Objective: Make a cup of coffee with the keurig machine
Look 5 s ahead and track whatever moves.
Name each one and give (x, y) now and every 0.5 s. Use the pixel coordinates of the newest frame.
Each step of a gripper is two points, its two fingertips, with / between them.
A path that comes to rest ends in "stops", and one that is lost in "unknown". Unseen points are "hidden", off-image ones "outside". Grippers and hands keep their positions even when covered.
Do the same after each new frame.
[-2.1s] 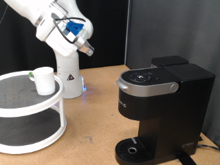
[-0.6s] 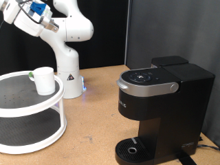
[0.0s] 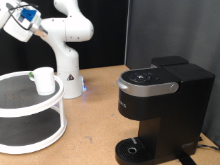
robot gripper: (45, 36)/(46, 33) (32, 35)/(34, 32) (24, 34)/(27, 31) (20, 36)/(23, 33) (21, 40)/(25, 36) (24, 50)/(28, 47) (26, 60)/(31, 57) (24, 67)/(33, 60) (22, 74)/(36, 64) (21, 78)/(38, 67) (21, 79)/(38, 69)

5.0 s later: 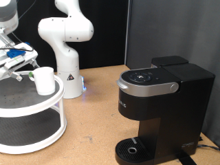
white mug with green-taped handle: (44, 81) (44, 81) (43, 81) (41, 80) (40, 69) (43, 65) (53, 69) (65, 77) (73, 86) (81, 95) (88, 106)
robot gripper: (21, 79)/(38, 69) (24, 79)/(36, 71) (29, 77)/(32, 74) (27, 75)/(30, 72) (27, 65)/(30, 62) (30, 61)/(32, 58) (39, 65)/(42, 62) (51, 72)/(54, 69) (59, 81)/(62, 78) (67, 90)/(71, 86) (75, 99)/(79, 96)

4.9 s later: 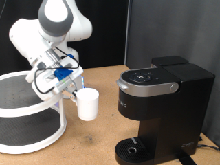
white mug with green-taped handle: (87, 104) (95, 114) (105, 121) (115, 127) (124, 132) (129, 135) (130, 138) stops
robot gripper: (74, 97)/(77, 94) (82, 108)/(85, 104) (92, 114)/(95, 111) (102, 120)/(105, 116) (110, 125)/(114, 121) (115, 128)/(118, 124) (117, 131)/(120, 126) (113, 134)/(120, 123) (104, 130)/(113, 113) (97, 123)/(106, 105) (97, 111)/(106, 95)

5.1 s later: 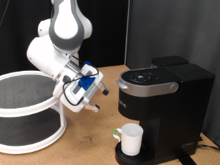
robot gripper: (98, 109)/(107, 92) (97, 89)/(105, 73) (98, 74)/(106, 59) (100, 60)/(108, 46) (108, 50)/(113, 40) (119, 43)/(121, 39) (131, 42)/(127, 39) (142, 43)/(132, 40) (153, 45)/(137, 40) (153, 58)/(138, 52) (149, 69)/(139, 64)

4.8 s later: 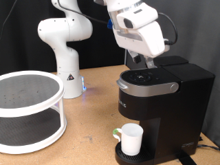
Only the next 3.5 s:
robot gripper: (152, 68)/(138, 61) (145, 71)/(141, 69) (143, 74)/(140, 72) (142, 76)/(139, 74) stops

